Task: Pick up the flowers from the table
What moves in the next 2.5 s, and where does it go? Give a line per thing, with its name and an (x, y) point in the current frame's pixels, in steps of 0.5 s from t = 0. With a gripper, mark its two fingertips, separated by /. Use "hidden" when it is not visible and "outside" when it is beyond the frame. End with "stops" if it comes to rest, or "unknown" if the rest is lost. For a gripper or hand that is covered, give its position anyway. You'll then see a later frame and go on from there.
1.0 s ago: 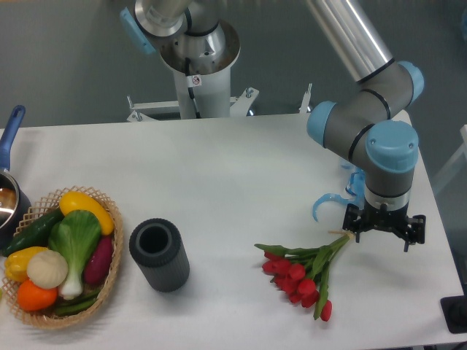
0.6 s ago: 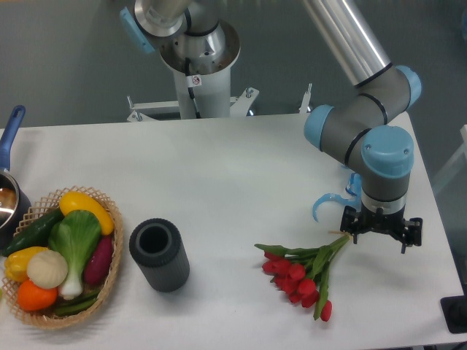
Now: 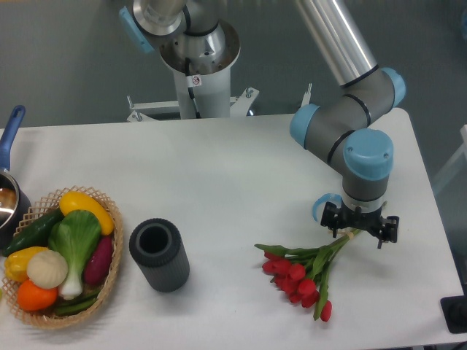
red tulip bouquet: (313, 265) (313, 265) (314, 267) (329, 278) (334, 278) (370, 281)
gripper: (377, 242)/(336, 232) (358, 254)/(320, 240) (350, 264)/(314, 248) (340, 257)/(340, 257) (340, 257)/(340, 257) (383, 257)/(383, 257)

